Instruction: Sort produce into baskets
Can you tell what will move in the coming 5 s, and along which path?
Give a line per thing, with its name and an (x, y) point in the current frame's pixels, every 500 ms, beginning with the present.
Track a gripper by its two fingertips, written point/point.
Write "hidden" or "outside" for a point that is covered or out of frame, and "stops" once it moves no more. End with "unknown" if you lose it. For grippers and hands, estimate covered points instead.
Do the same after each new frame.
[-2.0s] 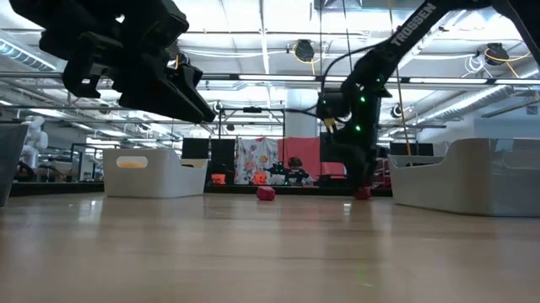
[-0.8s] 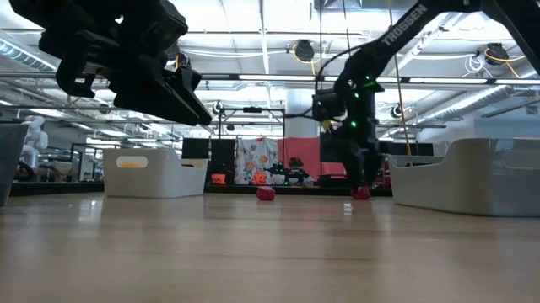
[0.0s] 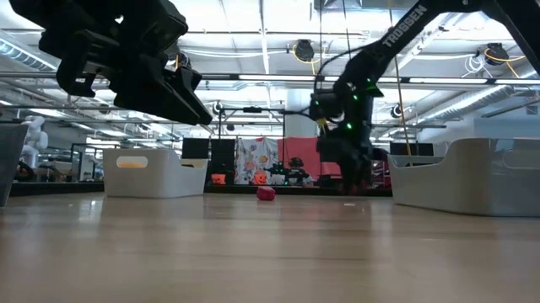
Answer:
red strawberry: (358, 186) (379, 170) (401, 154) (414, 144) hidden hidden hidden hidden hidden hidden hidden
red strawberry: (266, 194) (266, 194) (266, 194) (266, 194) (266, 194) (266, 194) (266, 194) (266, 194) (275, 176) (333, 135) (424, 124)
robot's left gripper: (210, 121)/(197, 121) (215, 113)/(202, 114) (223, 98)/(210, 98) (221, 99)/(208, 99) (216, 109)/(202, 109) (195, 151)/(182, 155) (178, 140)/(167, 143) (176, 141)/(164, 143) (174, 142)/(162, 144) (169, 146)/(157, 147) (164, 148)/(151, 149)
robot's right gripper: (348, 194)/(352, 194) (356, 144)/(359, 145) (412, 133)/(413, 133) (429, 147)/(429, 144) (426, 143)/(427, 138) (269, 128)/(282, 132) (245, 169)/(260, 171) (255, 201)/(270, 200) (260, 197)/(267, 197) (321, 138)/(326, 139) (426, 135)/(429, 132)

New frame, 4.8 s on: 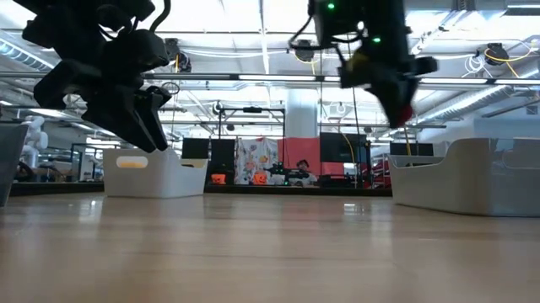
red strawberry: (402, 114) (457, 138) hidden hidden hidden hidden hidden hidden hidden hidden hidden
robot's left gripper: (165, 149)/(153, 150) (164, 140)/(151, 139) (160, 79)/(144, 70) outside (139, 52)/(131, 43) (138, 69)/(134, 60) (142, 86)/(141, 75) (140, 99)/(139, 88) stops
robot's right gripper: (396, 127)/(400, 126) (452, 149)/(457, 143) (410, 135)/(417, 130) (322, 91)/(325, 100) (369, 122)/(369, 125) (400, 149)/(400, 149) (408, 147)/(408, 147) (404, 141)/(404, 141) stops

